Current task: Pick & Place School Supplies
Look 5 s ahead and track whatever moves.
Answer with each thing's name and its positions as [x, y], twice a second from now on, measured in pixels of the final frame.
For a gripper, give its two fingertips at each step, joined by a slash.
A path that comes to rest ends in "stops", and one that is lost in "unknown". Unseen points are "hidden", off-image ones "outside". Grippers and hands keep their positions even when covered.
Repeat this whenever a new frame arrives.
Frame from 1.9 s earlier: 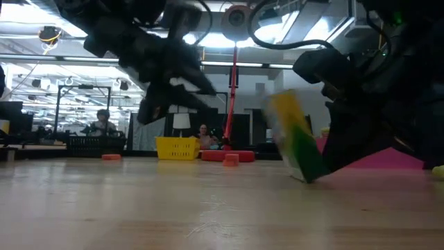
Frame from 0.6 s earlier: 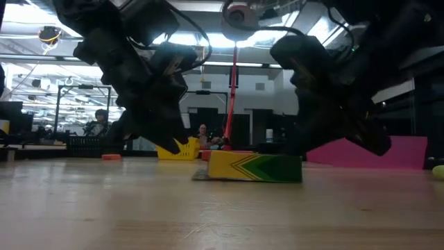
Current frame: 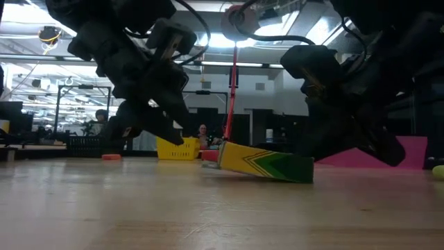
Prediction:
yellow and green crayon box: [264, 163] [275, 147] [275, 147] [276, 147] [275, 147] [308, 113] [339, 91] [345, 106] [330, 124] [345, 117] hidden
robot's left gripper: [180, 143]/[189, 132] [194, 132]/[202, 118] [210, 135]/[218, 121] [226, 137]/[229, 131] [231, 133]/[231, 133] [281, 74]/[281, 74] [327, 67]/[327, 67] [341, 87]/[341, 87] [337, 99]/[340, 91] [341, 86]/[341, 86] [342, 89]/[343, 87]
robot's right gripper: [297, 166]/[297, 166] [305, 169]/[305, 169] [304, 169]/[304, 169] [304, 167]/[304, 167] [310, 134]/[310, 134] [378, 109]/[379, 110] [402, 101]/[402, 102] [410, 93]/[410, 94] [407, 89]/[407, 89] stops

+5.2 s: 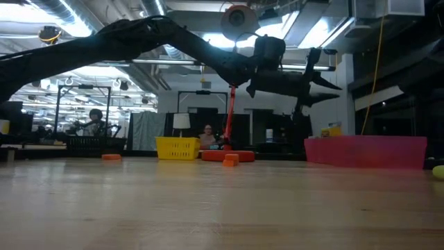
pink eraser: [232, 158] [232, 158] [232, 158] [232, 158] [232, 158] [232, 158] [232, 158] [232, 158] [236, 159] [244, 162] [248, 163]
robot's left gripper: [341, 93]/[343, 87] [337, 86]/[338, 80] [270, 79]/[271, 79] [210, 78]/[210, 78] [212, 74]/[213, 74] [232, 92]/[233, 91] [227, 121]/[237, 117] [222, 145]/[240, 141] [227, 154]/[244, 150] [230, 156]/[242, 153] [222, 156]/[235, 155]
robot's right gripper: [400, 87]/[401, 88] [391, 82]/[391, 83] [387, 68]/[387, 69] [383, 61]/[383, 62] [381, 45]/[382, 46] [388, 16]/[388, 17] outside outside outside outside outside

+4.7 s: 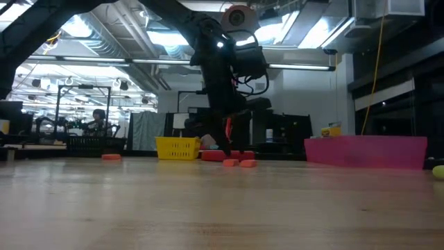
pink eraser: [230, 163] [228, 163] [227, 159] [220, 136] [203, 122] hidden hidden hidden hidden hidden hidden
pink eraser: [248, 163] [248, 163] [248, 163] [248, 163] [248, 163] [248, 163] [248, 163] [248, 163] [230, 156] [206, 146] [188, 129]
robot's left gripper: [230, 155]/[241, 153] [223, 156]/[236, 155] [221, 164]/[230, 163] [219, 132]/[224, 131] [187, 124]/[191, 124] [182, 124]/[192, 126] [223, 124]/[236, 123] [234, 150]/[255, 148] [236, 172]/[254, 172] [210, 159]/[215, 161] [190, 121]/[196, 123]

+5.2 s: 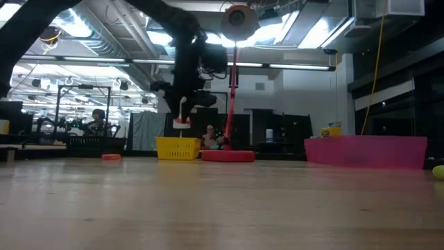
pink eraser: [111, 157] [111, 157] [111, 157] [112, 157] [112, 157] [114, 157] [140, 134] [159, 123] [169, 130] hidden hidden
robot's left gripper: [178, 120]/[183, 122] [170, 125]/[179, 127] [123, 107]/[135, 109] [98, 138]/[115, 138] [101, 156]/[115, 158] [113, 158]/[120, 158] [129, 143]/[135, 142] [163, 122]/[168, 120] [173, 130]/[178, 127] [171, 128]/[180, 124] [223, 76]/[225, 66]

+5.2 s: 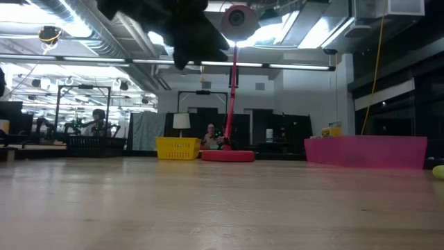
robot's left gripper: [227, 60]/[228, 49] [210, 63]/[212, 53] [202, 66]/[204, 58] [203, 67]/[205, 59] [203, 66]/[205, 58] [209, 44]/[216, 34] [215, 11]/outside outside outside outside outside

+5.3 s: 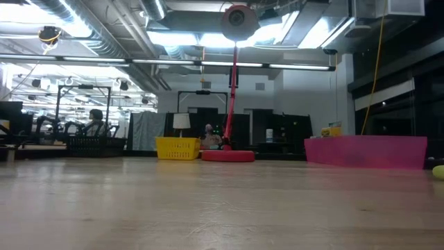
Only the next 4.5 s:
red-handled scissors: hidden hidden hidden [287, 19] [273, 17] [259, 15] [255, 12] [254, 11] [255, 8] [241, 26]
robot's left gripper: outside outside outside outside [245, 12]/outside [246, 11]/outside [246, 12]/[251, 1] [247, 11]/[251, 2] [248, 6]/[250, 3] [239, 19]/[240, 17]
robot's right gripper: outside outside outside [297, 29]/[290, 30] [273, 21]/[268, 22] [264, 21]/[260, 21] [260, 18]/[256, 19] [258, 17]/[255, 17] [258, 12]/[254, 11] outside

